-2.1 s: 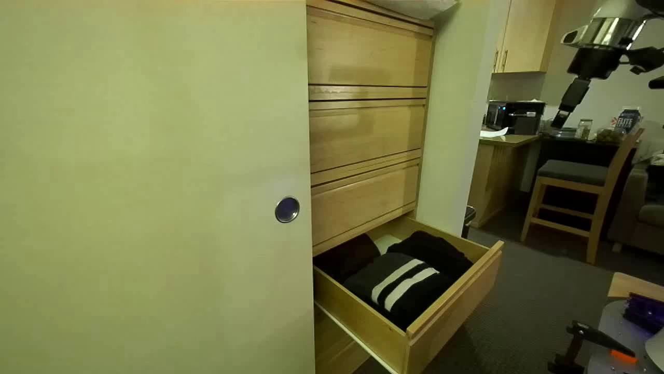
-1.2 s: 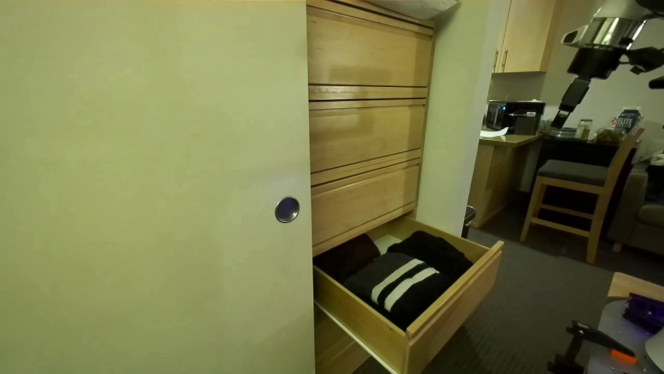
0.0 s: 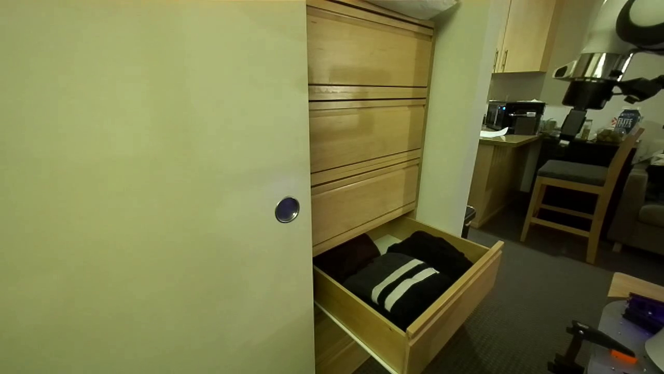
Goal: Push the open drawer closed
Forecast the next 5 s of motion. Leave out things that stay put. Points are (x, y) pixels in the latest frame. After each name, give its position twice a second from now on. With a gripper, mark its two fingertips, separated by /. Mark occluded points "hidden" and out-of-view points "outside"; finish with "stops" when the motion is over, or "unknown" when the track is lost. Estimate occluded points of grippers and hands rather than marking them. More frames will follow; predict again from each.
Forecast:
gripper: (560, 154)/(558, 157) (549, 177)/(547, 182) (532, 196)/(531, 203) (518, 205)/(519, 214) (510, 213)/(510, 223) (504, 223)/(506, 235) (509, 236)/(510, 249) (519, 241)/(520, 255) (519, 241)/(520, 255) (514, 255)/(518, 270) (493, 281)/(502, 299)

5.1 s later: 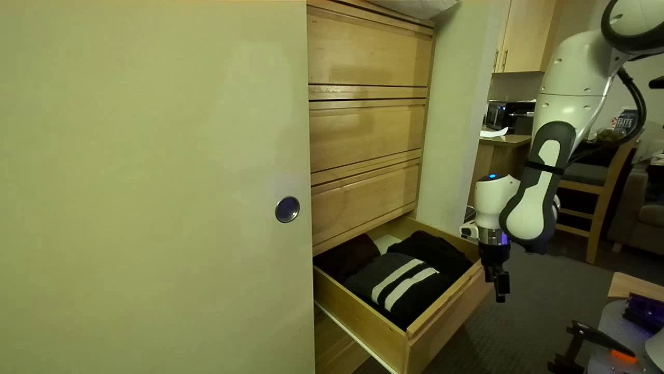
wooden drawer with folded clothes: (407, 292) (407, 292) (407, 292) (405, 291) (394, 286) (382, 280) (374, 274) (369, 271) (365, 269) (361, 267) (359, 265)
gripper: (490, 282)/(500, 301) (475, 288)/(487, 309) (474, 292)/(485, 315) (473, 290)/(484, 315) (455, 280)/(463, 304) (432, 269)/(436, 291) (417, 263)/(418, 284) (406, 261)/(405, 281) (400, 257)/(397, 277) (392, 254)/(388, 274) (384, 247)/(381, 267)

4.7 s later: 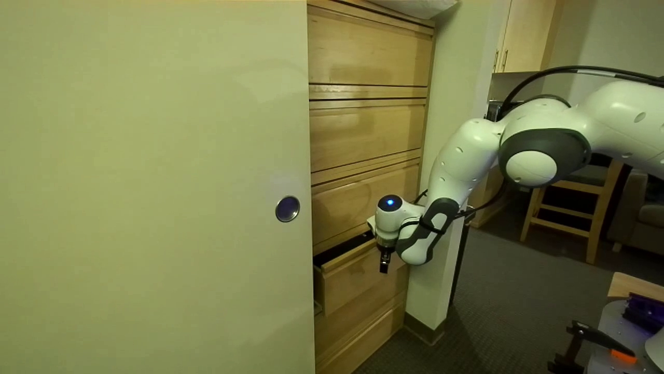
gripper: (388, 251)/(384, 271) (385, 249)/(382, 268) (410, 283)/(411, 302) (445, 286)/(448, 305) (486, 280)/(492, 299) (489, 250)/(494, 268) (483, 227)/(485, 244) (487, 217)/(488, 232) (502, 212)/(503, 226) (514, 213)/(516, 227) (512, 210)/(515, 223)

